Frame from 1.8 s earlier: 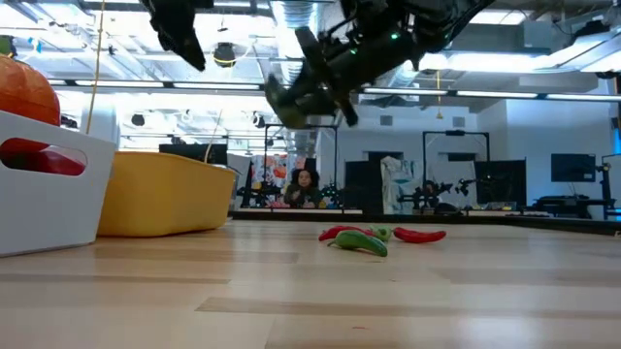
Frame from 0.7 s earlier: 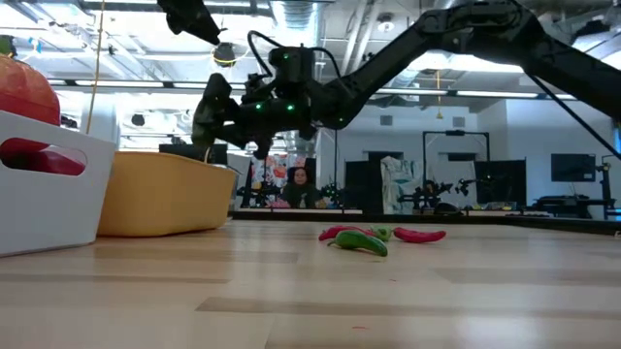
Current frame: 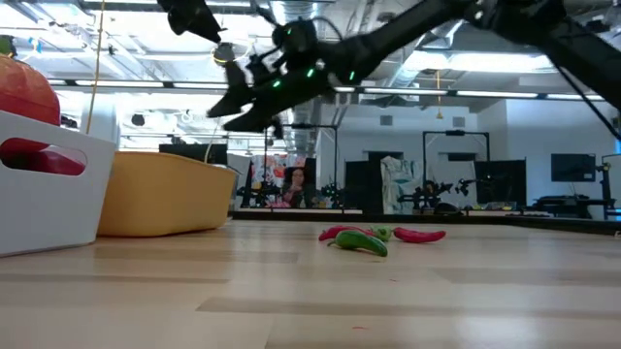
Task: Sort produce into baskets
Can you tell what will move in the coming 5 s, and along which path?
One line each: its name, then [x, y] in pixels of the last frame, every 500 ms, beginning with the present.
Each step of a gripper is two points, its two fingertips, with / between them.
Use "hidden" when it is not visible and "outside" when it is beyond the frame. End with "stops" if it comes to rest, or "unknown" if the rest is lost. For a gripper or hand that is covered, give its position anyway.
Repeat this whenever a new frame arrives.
green chili pepper: [360, 242] [360, 242] [360, 242] [360, 242] [357, 242] [340, 229] [313, 164] [245, 132] hidden hidden hidden
robot's left gripper: [220, 41]/[219, 32] [224, 15]/[218, 1] [288, 22]/[274, 4] [358, 133]/[342, 125] [360, 244]/[347, 251] [355, 250]/[351, 252] [324, 175]/[321, 175] [248, 131]/[247, 131] [213, 145]/[213, 146] stops
robot's right gripper: [207, 113]/[222, 126] [301, 79]/[311, 88] [377, 85]/[383, 97] [437, 99]/[436, 115] [458, 105]/[452, 122] [455, 96]/[448, 116] [453, 95]/[446, 115] [448, 91]/[442, 112] [434, 78]/[429, 102] [435, 129]/[433, 148] [436, 233]/[439, 232]

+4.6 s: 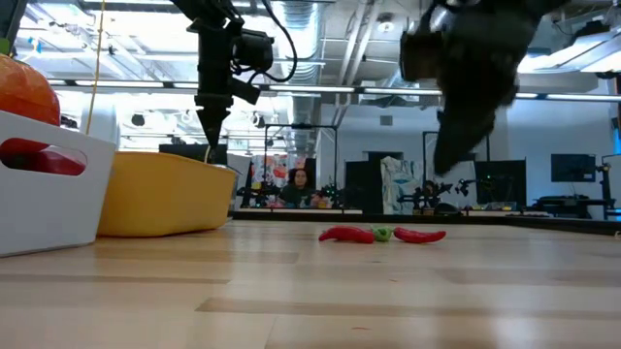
red chili pepper: [418, 236] [412, 235] [406, 234] [381, 213] [326, 162] [271, 111] [221, 109] [207, 145] hidden hidden hidden
light green chili pepper: [380, 234] [378, 234] [377, 234] [373, 233] [368, 233] [363, 233] stops
robot's left gripper: [214, 145]/[213, 148] [217, 145]/[217, 148] [218, 145]/[218, 148] [207, 144]/[205, 145] [190, 114]/[188, 114] [180, 83]/[180, 81] [180, 75]/[180, 72] [180, 75]/[180, 73] [179, 75]/[179, 73] [205, 63]/[203, 55] [251, 84]/[245, 75]
robot's right gripper: [438, 158]/[439, 172] [432, 243]/[436, 242] [421, 246]/[424, 245] [401, 232]/[402, 232] [308, 159]/[309, 159] [262, 93]/[264, 94] [218, 118]/[219, 119] [201, 121]/[205, 124] [211, 120]/[224, 127] [299, 52]/[306, 58] [376, 55]/[380, 63]

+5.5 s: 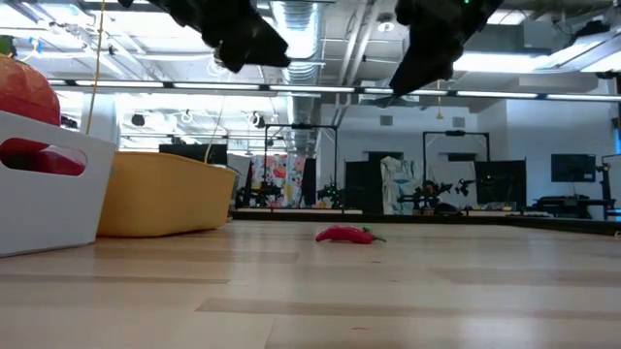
red chili pepper: [346, 235] [346, 235] [346, 235] [346, 236] [319, 202] [285, 159] hidden hidden hidden hidden hidden
robot's left gripper: [288, 64]/[285, 52] [345, 156]/[347, 152] [356, 227]/[357, 232] [347, 241]/[347, 247] [345, 243]/[345, 244] [307, 159]/[305, 160] [233, 140]/[231, 141] [201, 147]/[201, 148] [205, 149]/[204, 151] [207, 149]/[206, 152] [210, 150]/[209, 153]
robot's right gripper: [391, 88]/[395, 96] [379, 101]/[384, 108] [385, 110]/[389, 116] [385, 110]/[389, 116] [385, 110]/[389, 116] [385, 110]/[389, 116] [385, 110]/[389, 116] [385, 110]/[389, 116] [381, 114]/[391, 124] [356, 166]/[370, 176] [351, 219]/[369, 224]

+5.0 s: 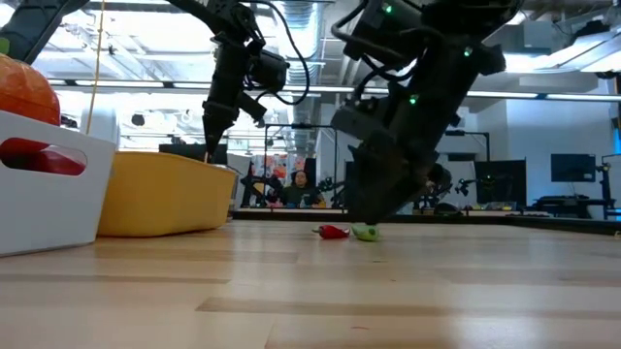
light green chili pepper: [366, 233] [341, 193] [316, 153] [278, 108] [274, 80] [268, 66] [223, 94] [199, 128] hidden hidden hidden
robot's left gripper: [210, 150]/[209, 153] [208, 149]/[206, 151] [211, 107]/[212, 103] [213, 52]/[209, 39] [195, 84]/[193, 72] [209, 84]/[205, 73] [191, 79]/[185, 68] [174, 73]/[167, 62] [170, 88]/[164, 78] [170, 87]/[165, 78] [166, 80]/[159, 70]
robot's right gripper: [351, 219]/[369, 224] [357, 239]/[369, 240] [351, 224]/[356, 225] [266, 105]/[270, 108] [263, 73]/[267, 76] [262, 57]/[265, 61] [218, 84]/[222, 87] [193, 111]/[200, 115] [194, 101]/[210, 111] [257, 55]/[267, 63] [292, 80]/[297, 88]

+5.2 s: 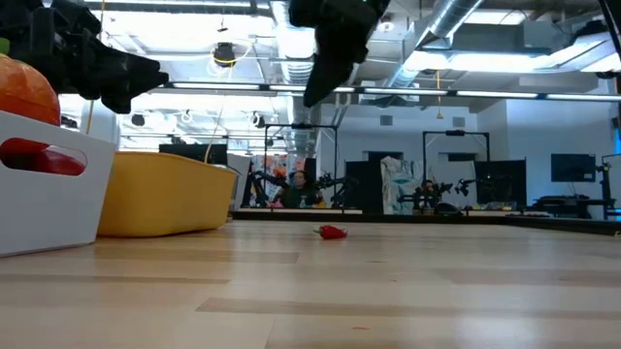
red chili pepper: [332, 233] [332, 233] [332, 233] [332, 233] [336, 234] [312, 209] [238, 111] [217, 130] [202, 135] hidden hidden
robot's left gripper: [167, 77]/[160, 68] [166, 89]/[157, 81] [163, 88]/[153, 79] [164, 89]/[153, 79] [164, 94]/[154, 86] stops
robot's right gripper: [306, 98]/[307, 106] [337, 159]/[332, 161] [332, 188]/[321, 189] [324, 221]/[314, 218] [328, 246]/[322, 242] [295, 214]/[294, 213] [223, 105]/[224, 105] [208, 114]/[211, 115] [194, 121]/[199, 123] [200, 108]/[208, 111] [278, 35]/[280, 40]

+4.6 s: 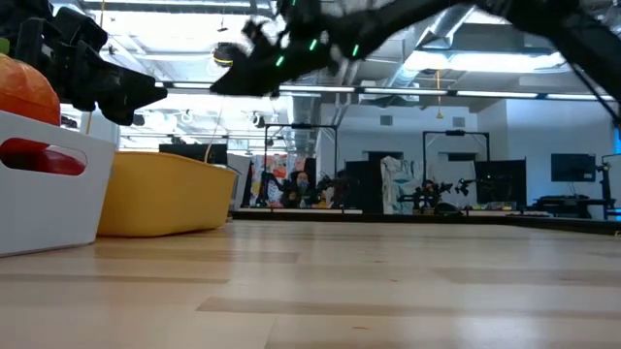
robot's right gripper: [210, 92]/[217, 95] [296, 37]/[297, 42] [369, 66]/[369, 72] [414, 78]/[412, 84] [447, 105]/[446, 112] [455, 77]/[453, 85] [472, 47]/[468, 55] [492, 32]/[486, 41] [481, 84]/[477, 90] [474, 118]/[473, 123] [473, 124]/[472, 127]

